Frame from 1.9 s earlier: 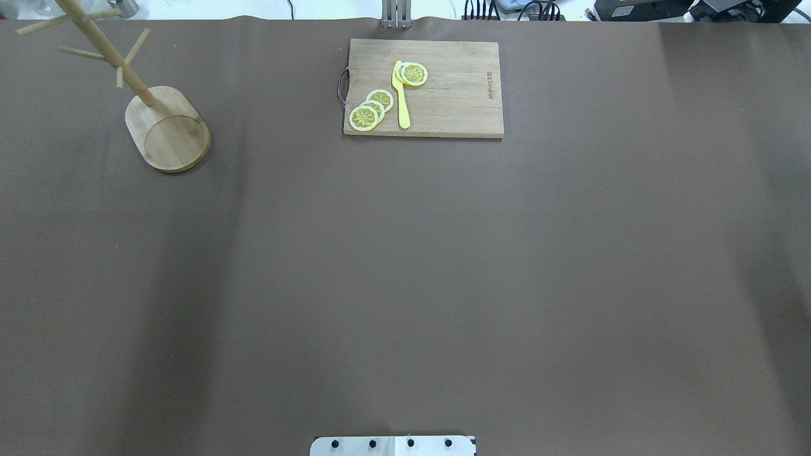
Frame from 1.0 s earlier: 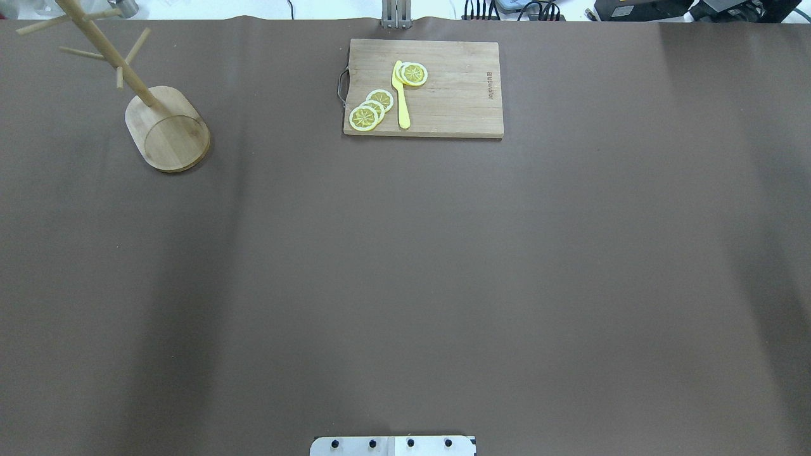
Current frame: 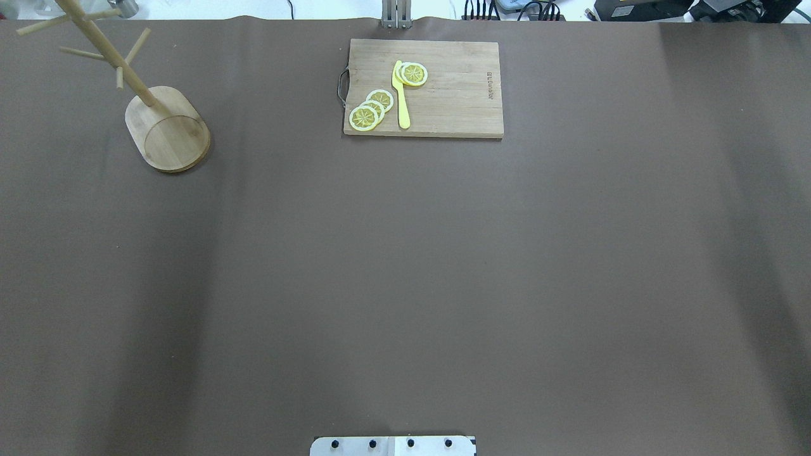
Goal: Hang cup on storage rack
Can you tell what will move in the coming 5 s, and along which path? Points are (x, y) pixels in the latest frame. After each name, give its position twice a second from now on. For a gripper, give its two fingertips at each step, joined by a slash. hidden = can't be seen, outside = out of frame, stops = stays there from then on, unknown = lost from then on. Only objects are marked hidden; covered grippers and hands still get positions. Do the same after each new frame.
blue mug with yellow interior: hidden hidden hidden hidden hidden hidden hidden hidden (802, 223) (764, 189) (680, 169)
robot's right gripper: outside outside outside outside outside outside outside outside outside (809, 181)/(810, 182) (717, 158)/(719, 159)

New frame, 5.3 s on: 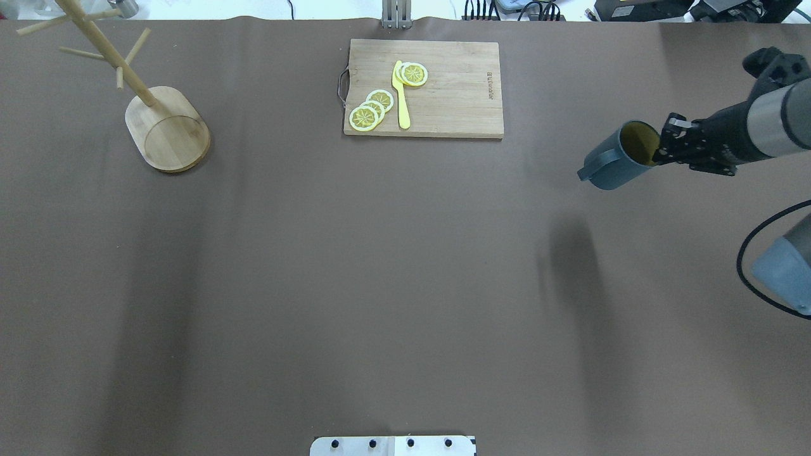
blue mug with yellow interior: (622, 155) (531, 174) (466, 201) hidden hidden hidden hidden (395, 213) stops
robot's left gripper: outside outside outside outside outside outside outside outside outside outside (9, 147)/(41, 173)
robot's right gripper: (654, 155)/(656, 157) (561, 174)/(564, 175) (484, 209)/(486, 211) (433, 224)/(434, 226) (403, 222)/(404, 225) (405, 220)/(410, 229) (418, 181)/(447, 212) (490, 160)/(539, 185) (594, 144)/(651, 151) (730, 145)/(790, 139) outside

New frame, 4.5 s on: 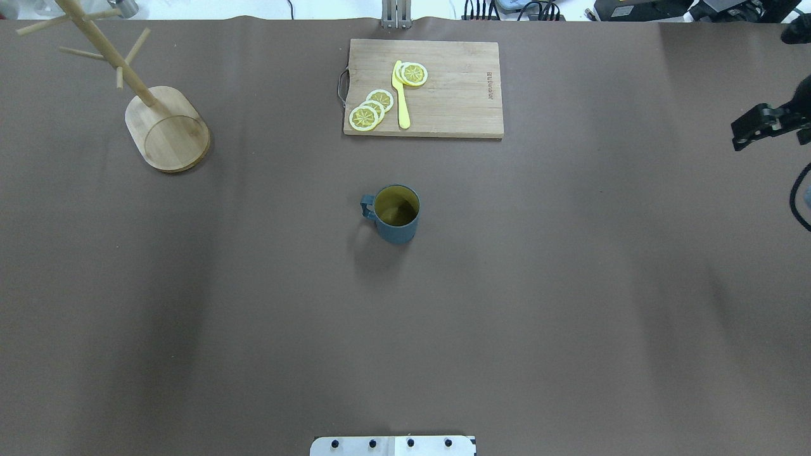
robot's left gripper: outside (16, 147)/(47, 173) (151, 164)/(181, 189) (235, 172)/(265, 197) (289, 185)/(317, 210) (318, 200)/(343, 223) (338, 199)/(361, 220) (346, 200)/(368, 219) (354, 202)/(371, 218) (361, 208)/(370, 215) (367, 212)/(369, 214)
robot's right gripper: (737, 146)/(797, 140) outside outside outside stops

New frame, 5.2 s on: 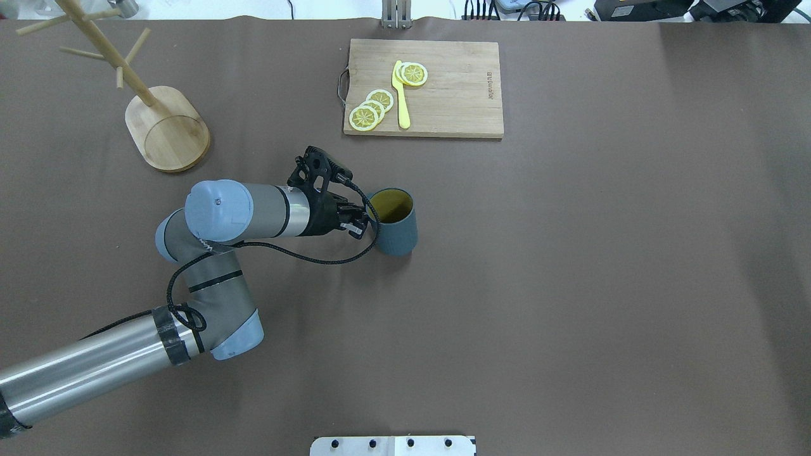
blue mug with yellow interior: (393, 222) (387, 201) (364, 159) (331, 107) (305, 64) (274, 30) (241, 8) (204, 4) (172, 6) (146, 13) (135, 17)
robot's left gripper: (368, 212)/(370, 213) (364, 199)/(365, 200) (340, 166)/(342, 167) (313, 127)/(315, 127) (293, 97)/(294, 96) (276, 69)/(276, 67) (254, 47)/(254, 44) (228, 41)/(227, 38) (198, 39)/(196, 36) (179, 47)/(177, 45) (171, 54)/(170, 51)

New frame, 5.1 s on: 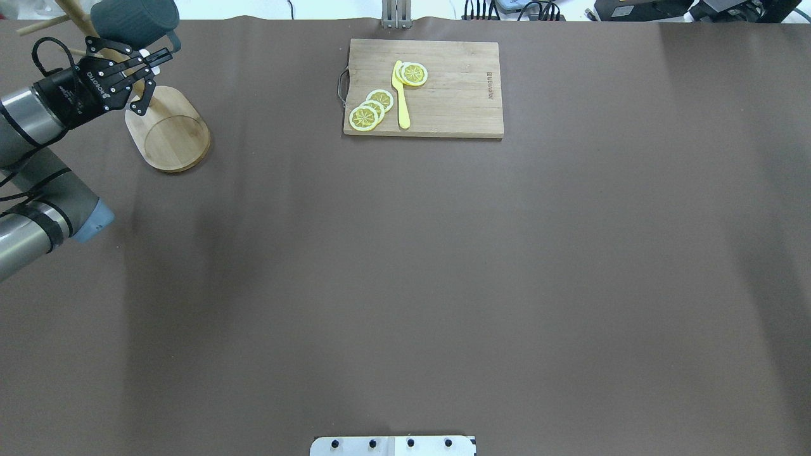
blue mug with yellow interior: (134, 18) (125, 19) (118, 22) (114, 23) (122, 23) stops
robot's left gripper: (170, 54)/(169, 52) (161, 53)/(160, 50) (155, 54)/(153, 52) (151, 55)/(150, 53) (152, 57)/(147, 51) (162, 78)/(129, 34) (157, 81)/(117, 29) (149, 84)/(106, 30) (142, 109)/(120, 71) (124, 126)/(132, 115) (77, 122)/(109, 133)

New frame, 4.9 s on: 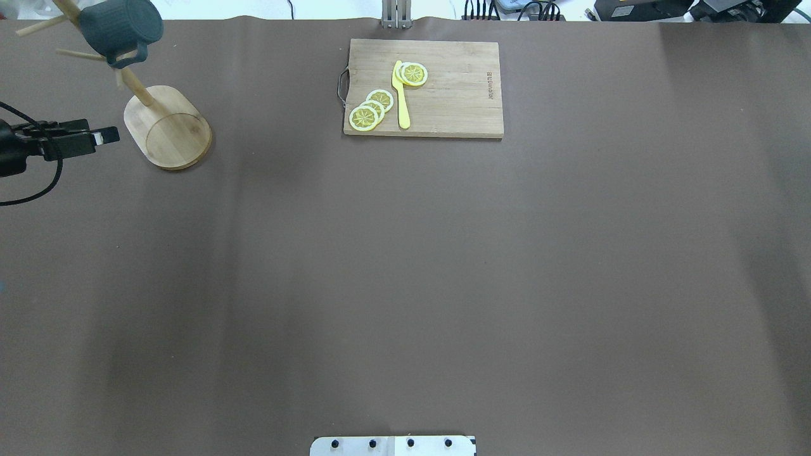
robot's left gripper: (86, 124)/(115, 133) outside/(40, 122) outside outside outside outside outside outside outside outside outside

